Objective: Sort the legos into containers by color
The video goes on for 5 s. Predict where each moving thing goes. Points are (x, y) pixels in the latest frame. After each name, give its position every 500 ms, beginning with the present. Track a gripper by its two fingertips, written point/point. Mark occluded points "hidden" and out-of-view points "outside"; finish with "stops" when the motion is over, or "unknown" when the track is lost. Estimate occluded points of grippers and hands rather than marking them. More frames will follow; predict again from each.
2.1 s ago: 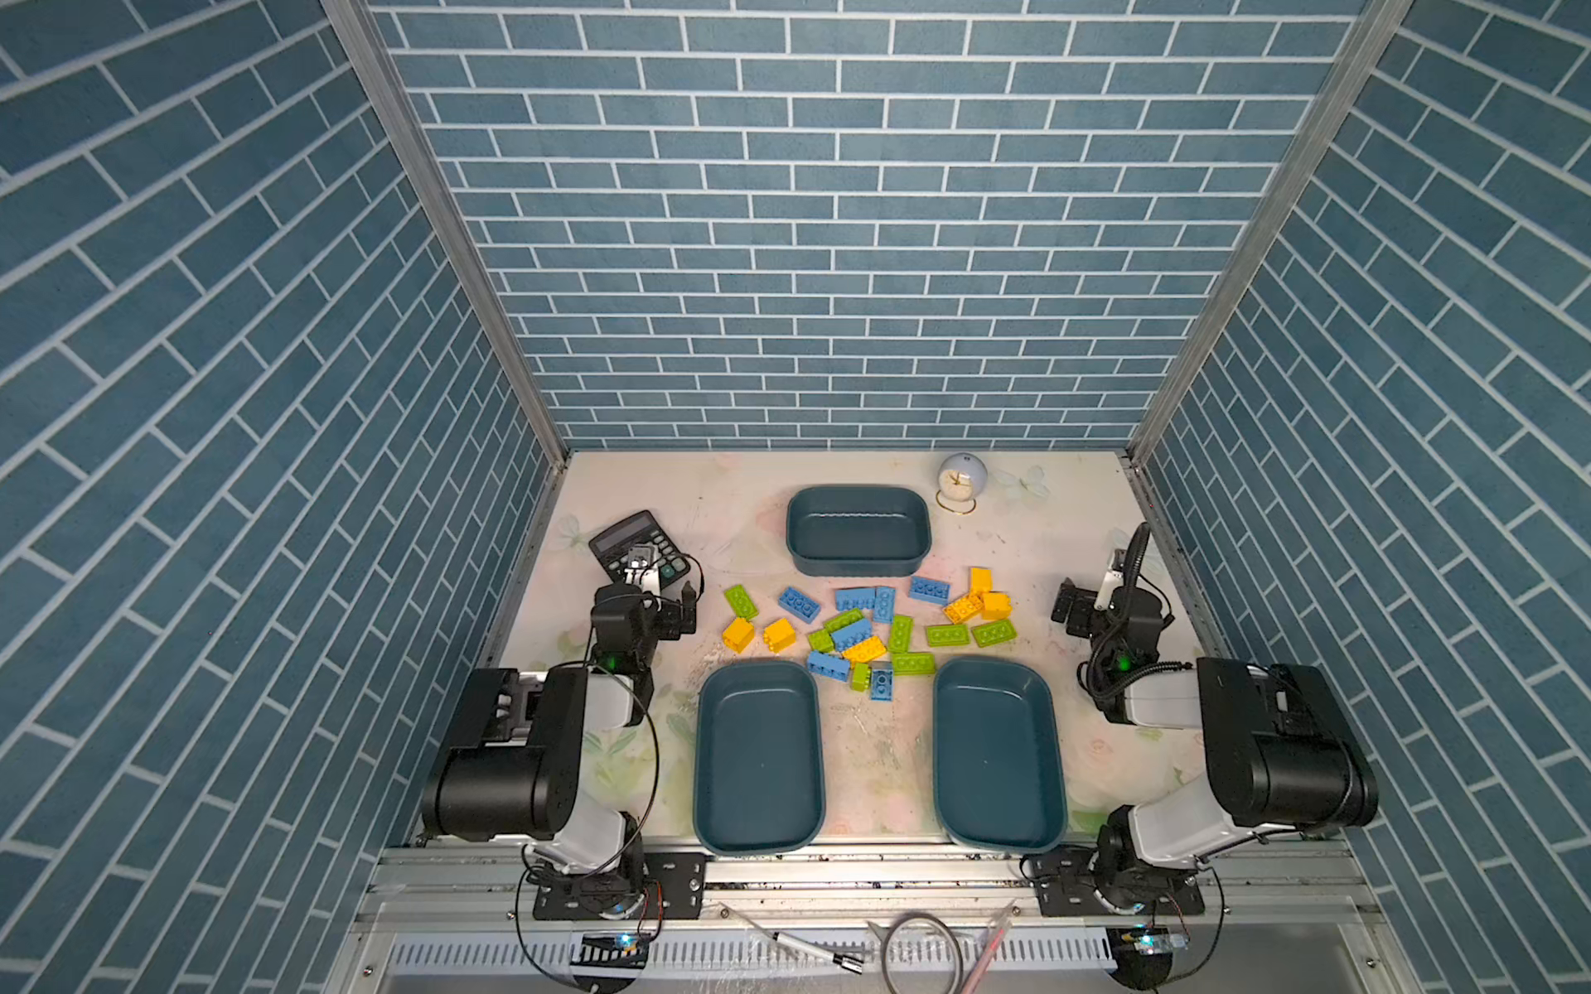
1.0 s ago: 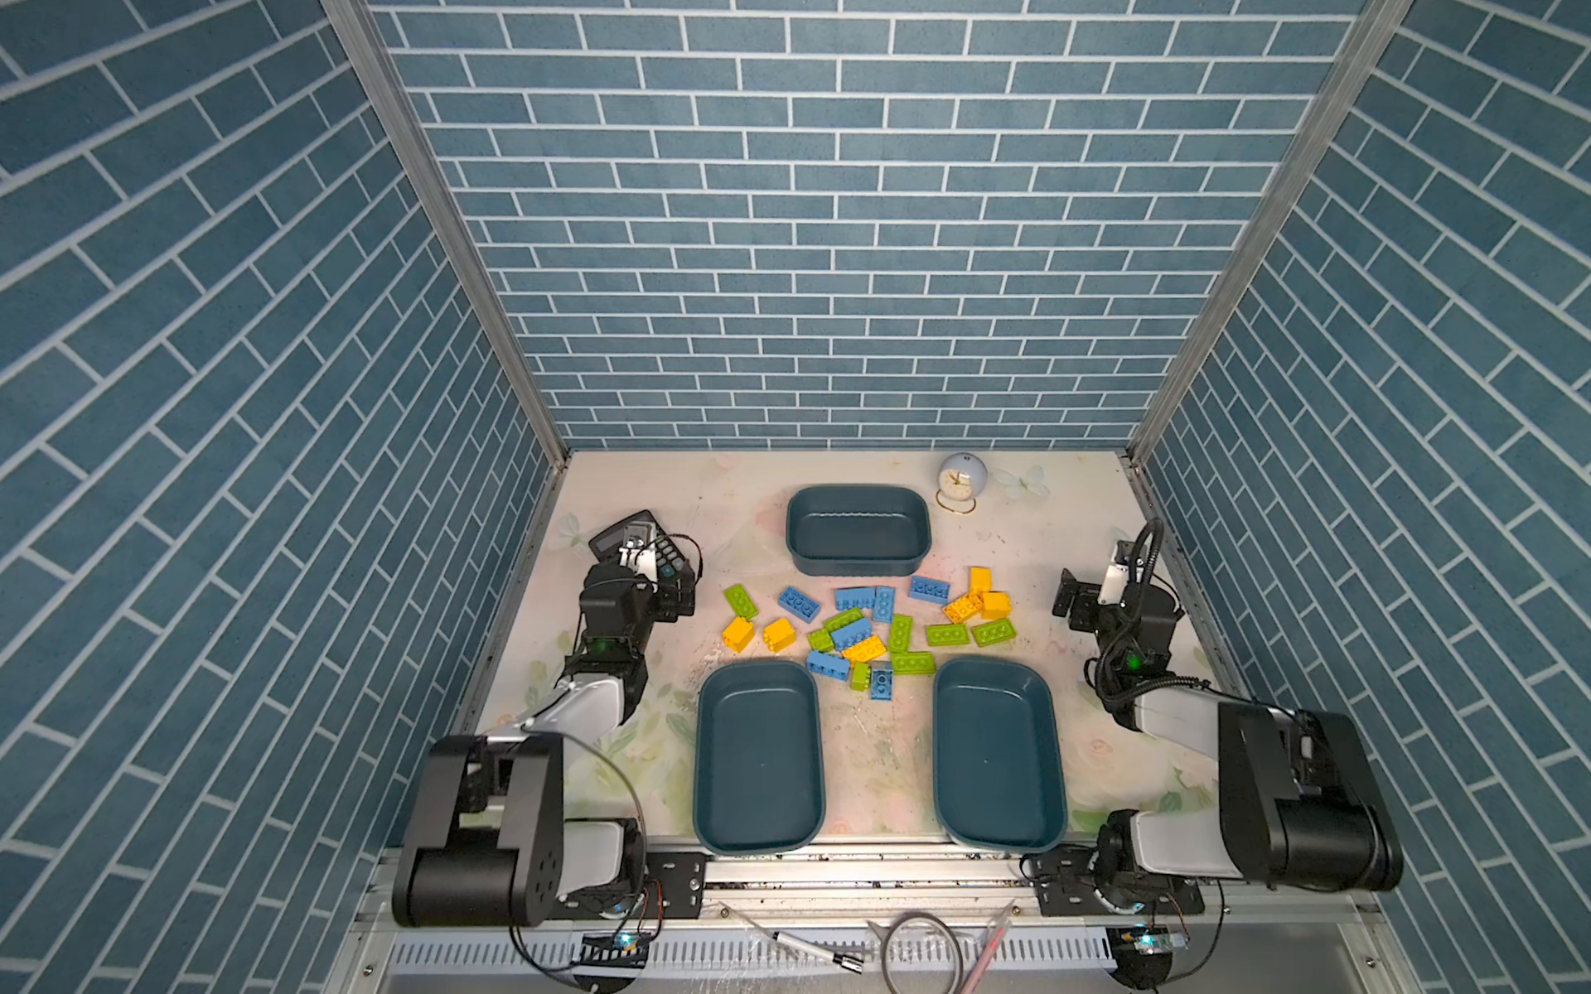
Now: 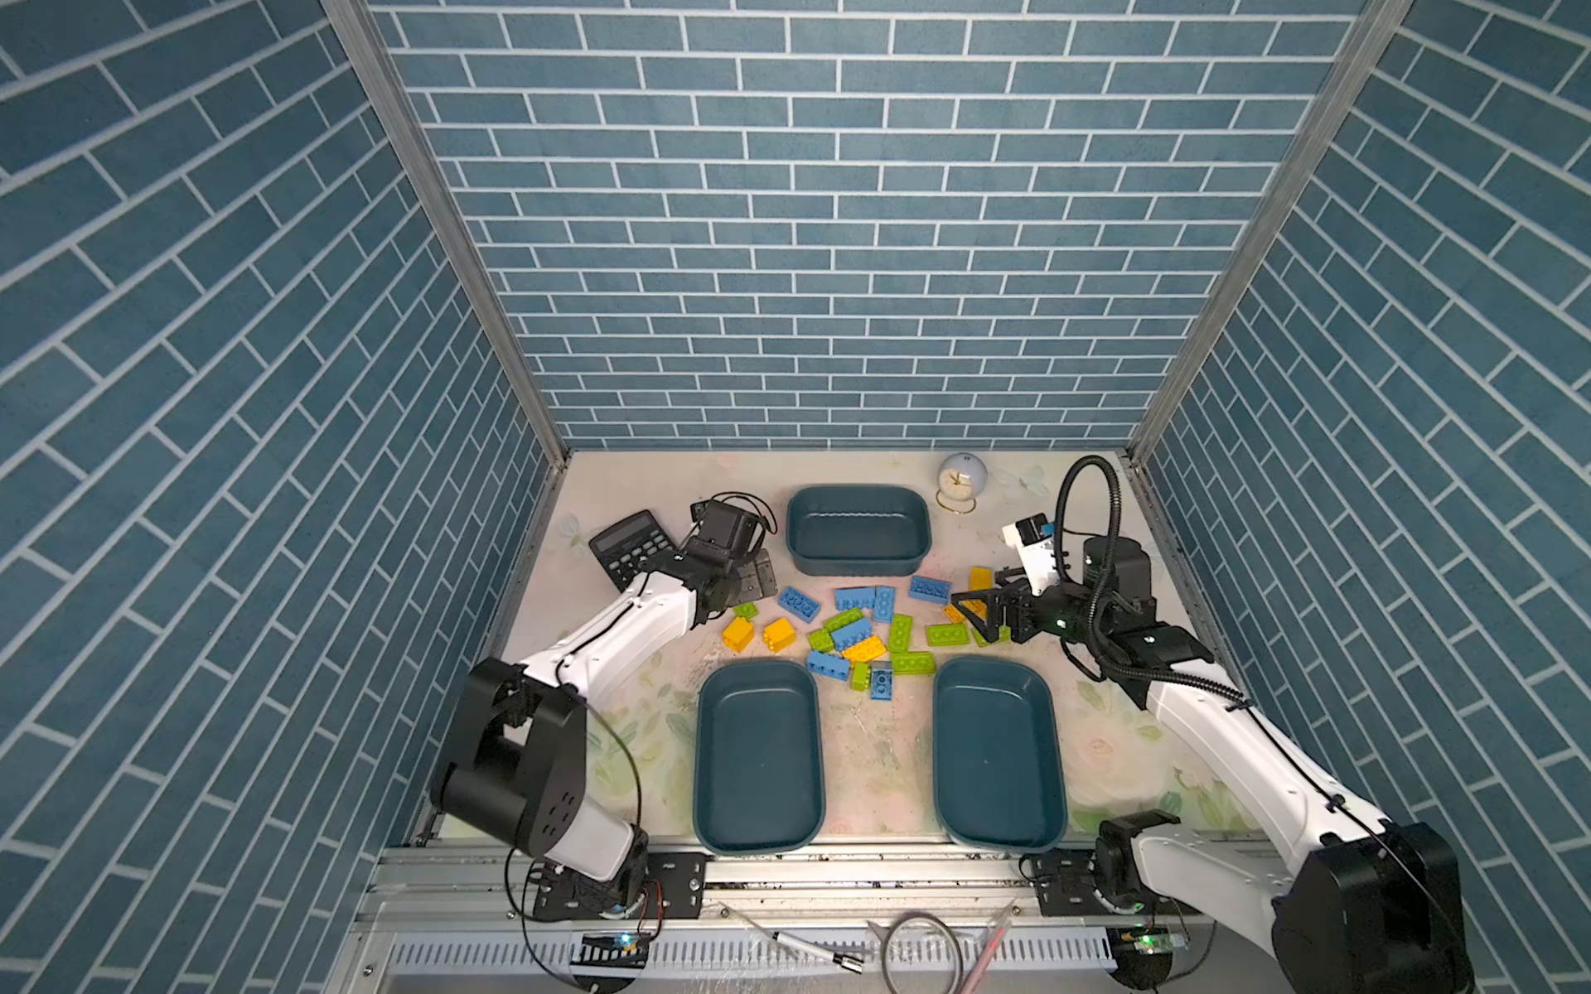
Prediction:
long green lego brick: (741, 601) (741, 601) hidden hidden hidden (734, 723) (736, 745) stops
robot's left gripper: (701, 591)/(760, 575) (720, 604)/(758, 589) (730, 605)/(749, 598) (728, 590)/(747, 586) (729, 630)/(751, 628) (709, 716)/(740, 715) (710, 640)/(757, 645) (712, 627)/(749, 640) (726, 629)/(744, 635) (766, 539)/(785, 542) (809, 516)/(827, 519)

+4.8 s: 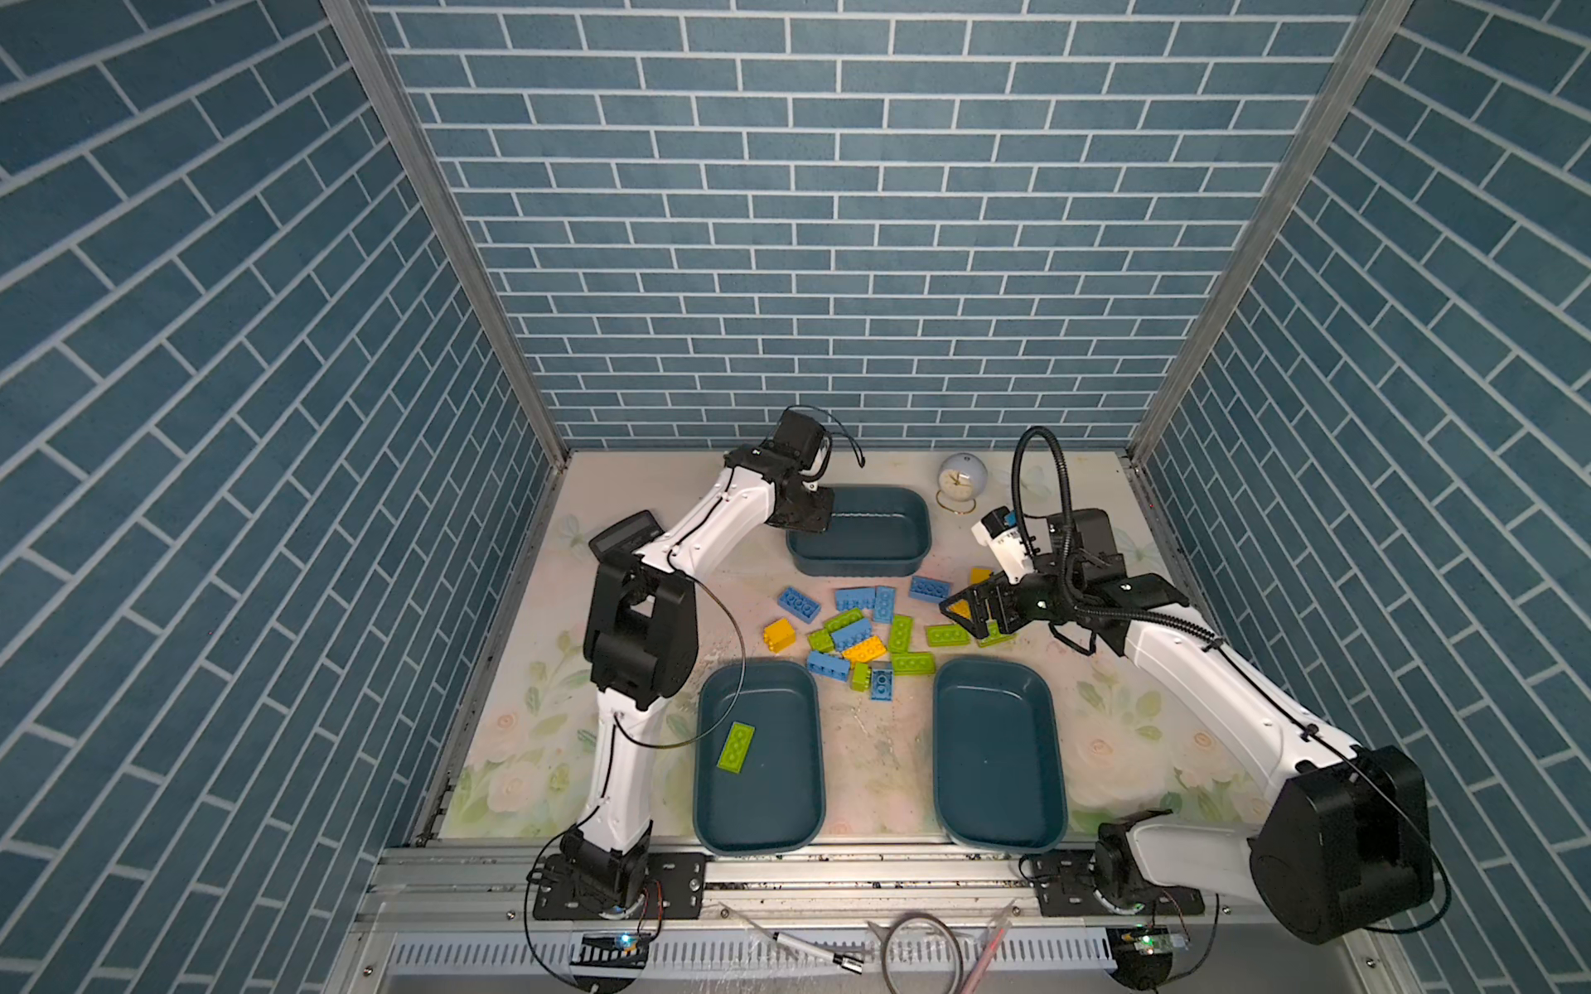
square yellow lego brick: (778, 634) (778, 634) (778, 634) (778, 634) (776, 632) hidden hidden hidden (813, 542) (813, 542) hidden
robot's left gripper: (803, 518)/(822, 521) (792, 508)/(832, 515) (780, 567)/(823, 582) (771, 619)/(803, 644) (770, 628)/(786, 641) (787, 581)/(803, 592) (813, 518)/(832, 523) (801, 526)/(832, 530) (766, 557)/(814, 550) (772, 606)/(811, 581) (776, 622)/(809, 595)

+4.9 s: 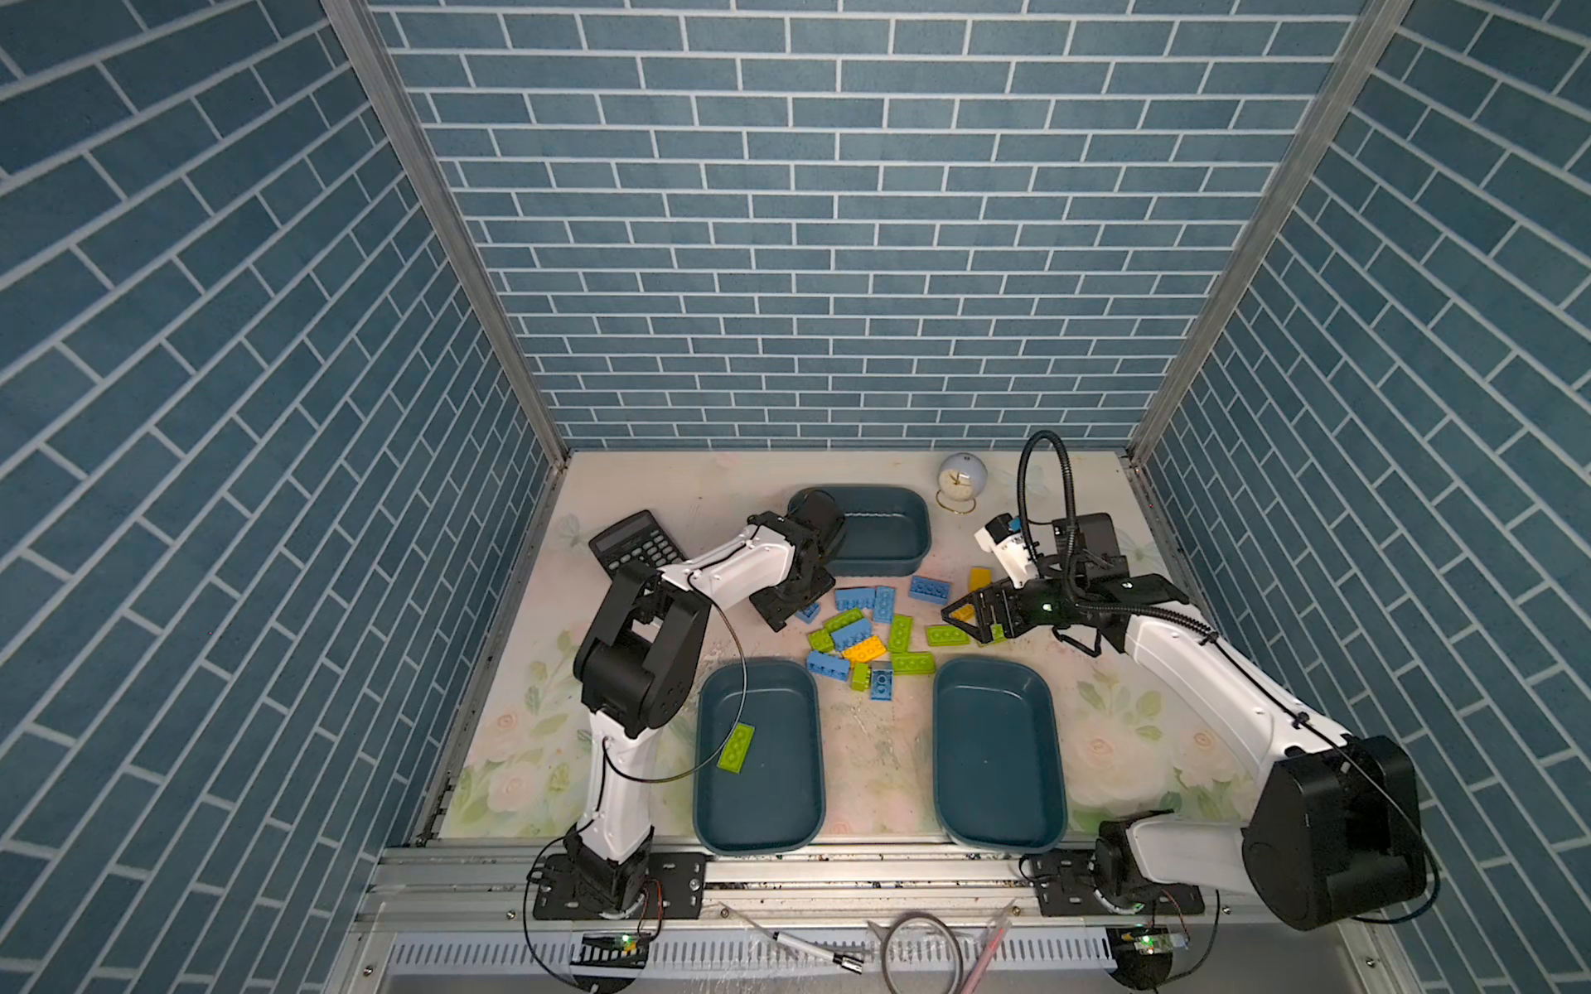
long blue lego brick: (798, 601) (796, 605) (794, 593) (860, 612) (926, 665) (957, 713) stops
robot's left gripper: (776, 619)/(811, 591) (782, 619)/(802, 602) (777, 602)/(793, 592) (860, 605)/(882, 602) (943, 676)/(963, 681) (938, 676)/(979, 695) (849, 594)/(884, 625) (842, 581)/(862, 614) (851, 581)/(860, 603) (853, 587)/(858, 600) (864, 580)/(872, 593)
robot's right gripper: (945, 614)/(983, 597) (944, 615)/(982, 598) (939, 610)/(974, 594) (955, 602)/(985, 590) (982, 607)/(1013, 597) (990, 612)/(1023, 603) (980, 614)/(1008, 603) stops

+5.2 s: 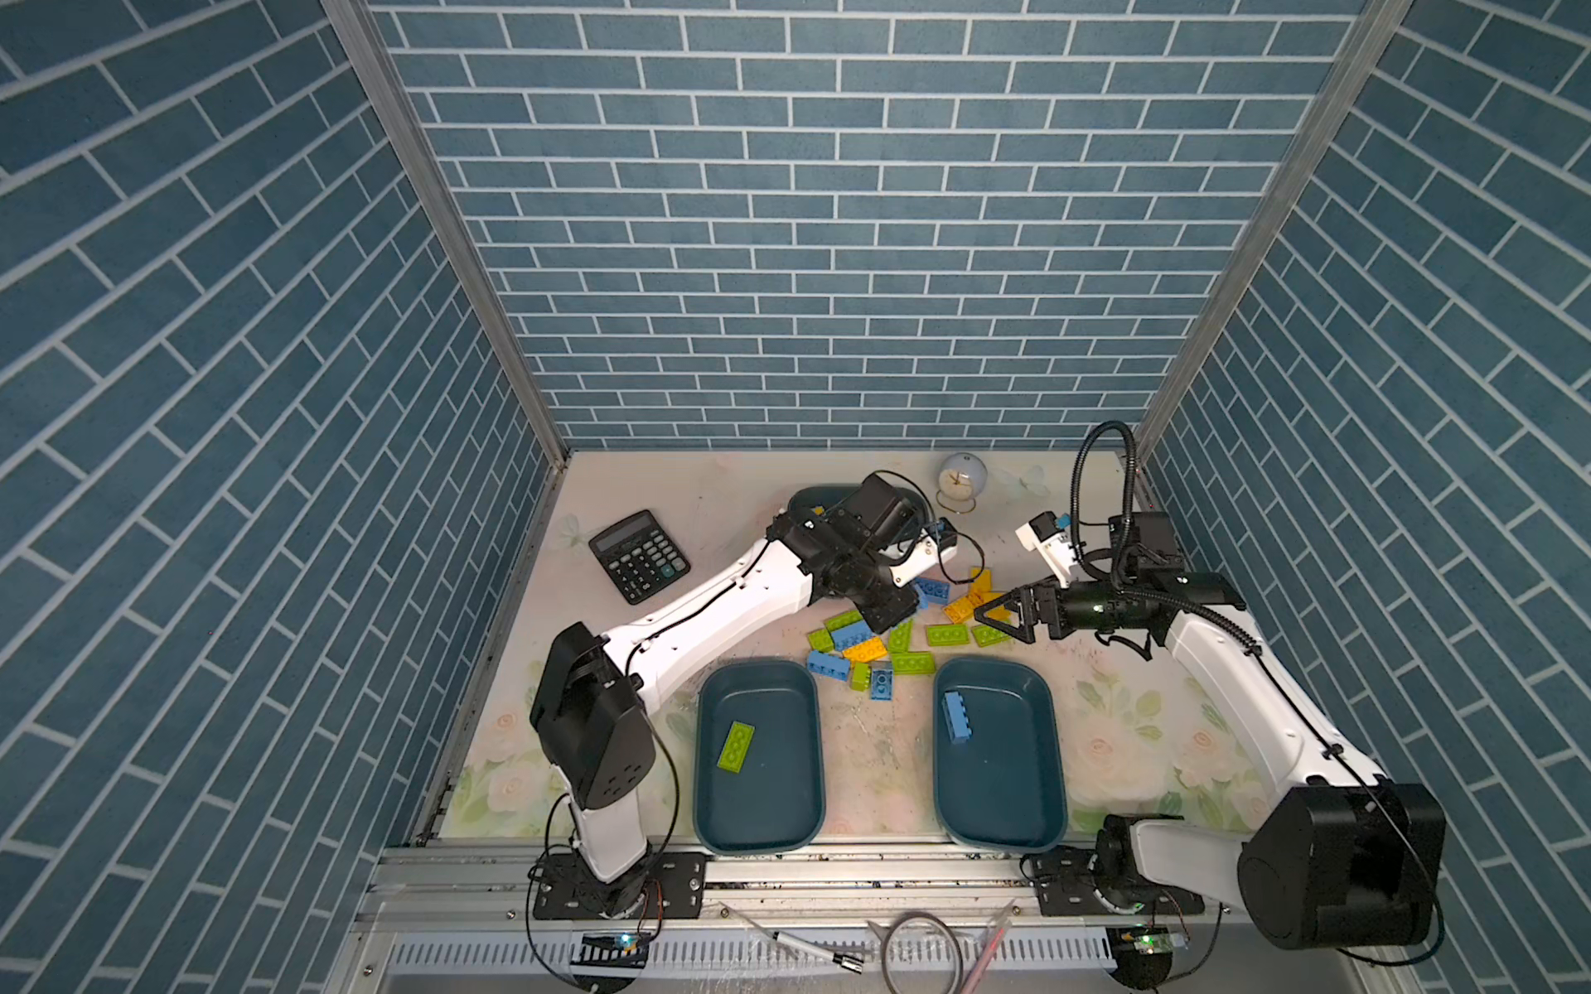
long blue lego brick: hidden (962, 688) (964, 755) (972, 768) (989, 768) stops
robot's left gripper: (900, 599)/(910, 612) (953, 683)/(968, 691) (959, 735)/(981, 744) (917, 699)/(960, 720) (821, 599)/(856, 622) (819, 599)/(845, 622) (809, 591)/(833, 615) (817, 582)/(841, 609) (821, 598)/(837, 628) (826, 608)/(833, 623) (823, 580)/(836, 594)

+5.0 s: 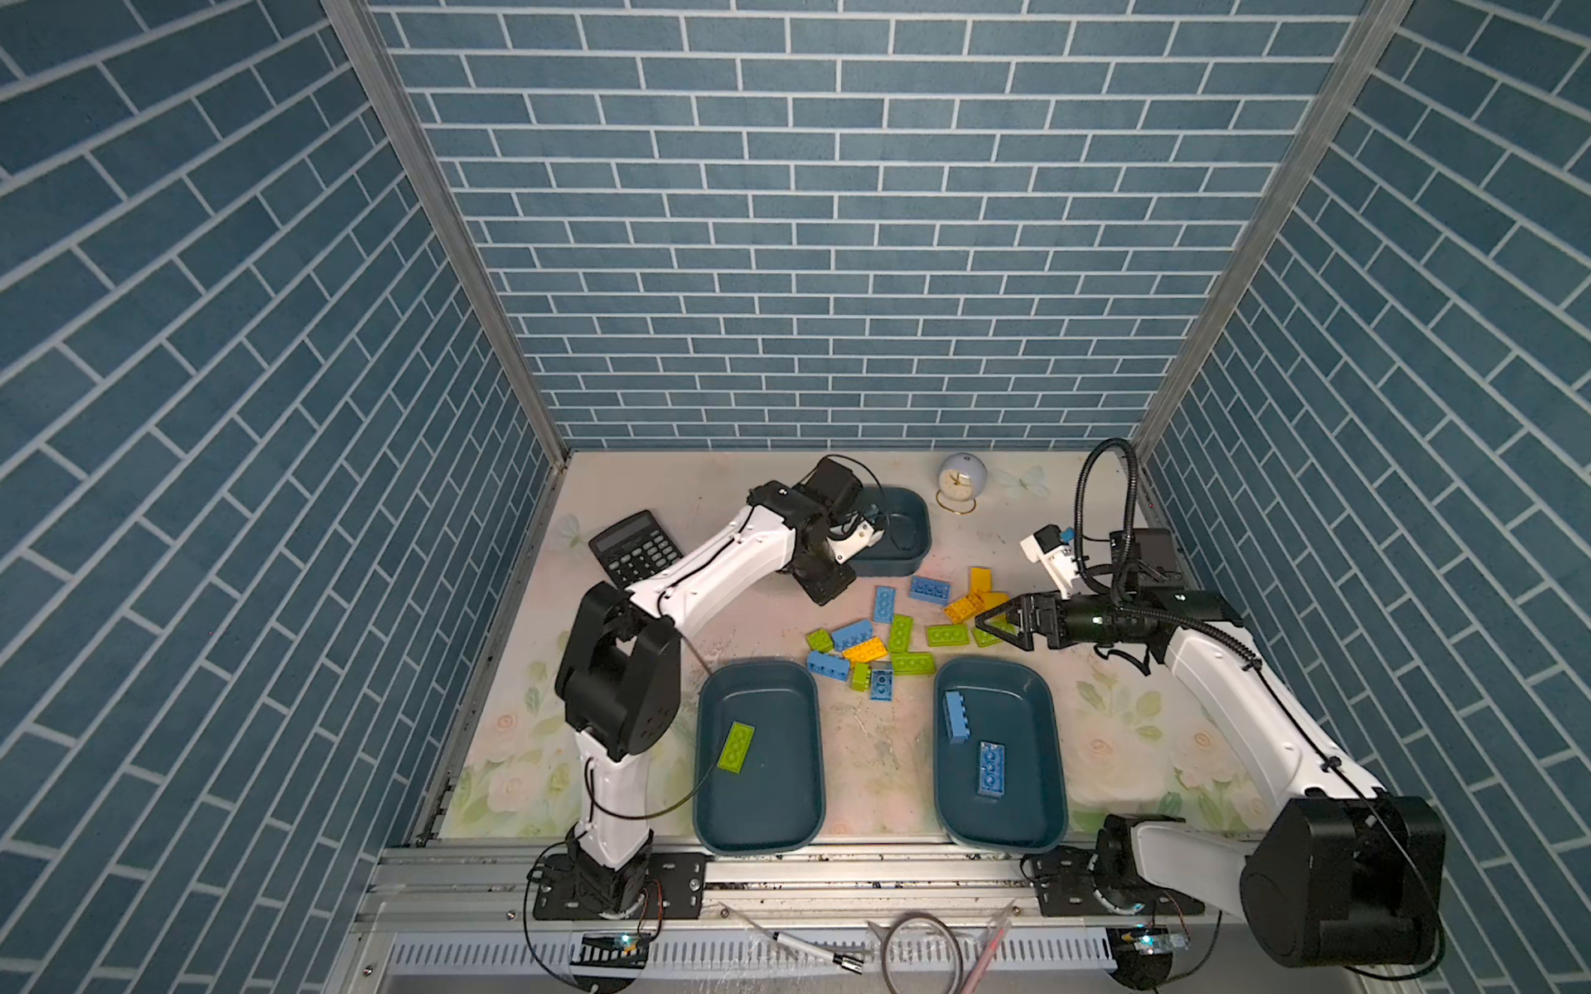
robot's left gripper: (823, 580)/(836, 594) (774, 694)/(794, 702) (752, 700)/(767, 715) (733, 689)/(747, 713) (759, 643)/(783, 675) (798, 623)/(827, 650) (810, 621)/(836, 645) (804, 627)/(825, 648) (805, 635)/(818, 649) (798, 616)/(814, 628) (761, 703)/(782, 710)

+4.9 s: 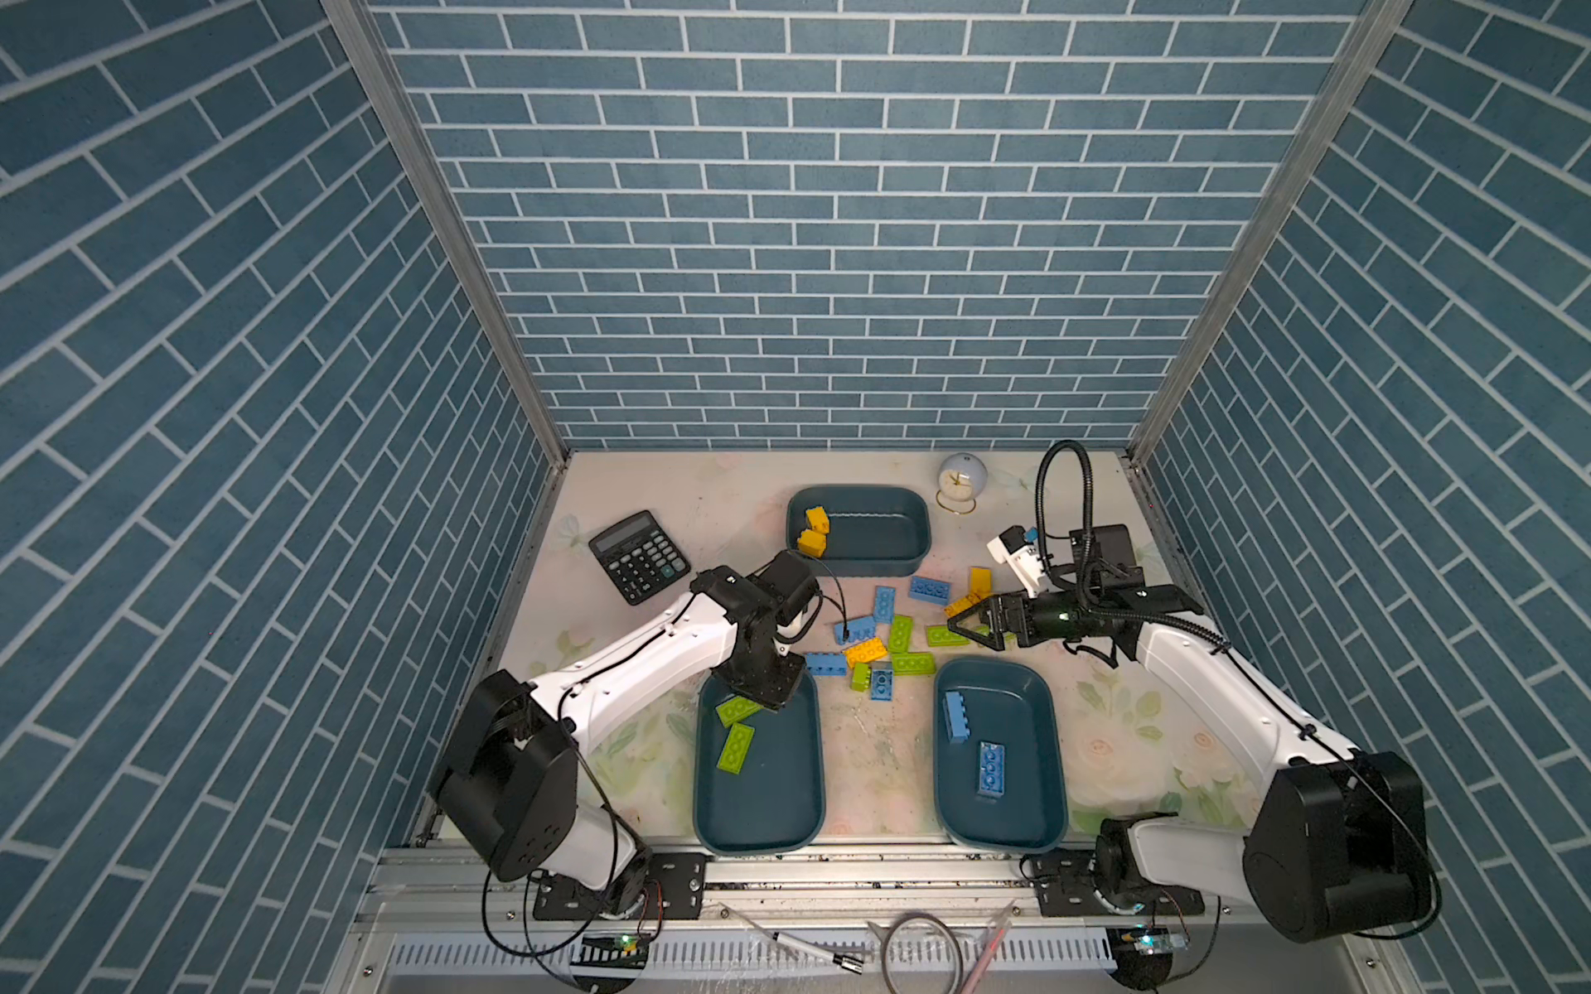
long blue lego brick: (825, 663) (825, 663) (825, 663) (825, 663) (825, 663) hidden hidden (970, 681) (975, 694) (1012, 713) (1012, 713)
robot's left gripper: (762, 695)/(783, 703) (753, 705)/(788, 717) (800, 630)/(839, 658) (815, 642)/(832, 679) (817, 643)/(825, 670) (818, 642)/(822, 656) (833, 619)/(839, 633) (938, 658)/(948, 672) (970, 677)/(985, 686) (961, 687)/(987, 698) (884, 626)/(916, 660)
robot's right gripper: (949, 624)/(979, 617) (949, 625)/(978, 619) (949, 626)/(978, 619) (956, 624)/(986, 615) (960, 626)/(990, 619) (960, 627)/(990, 620) (968, 621)/(999, 616) (982, 620)/(1016, 619) stops

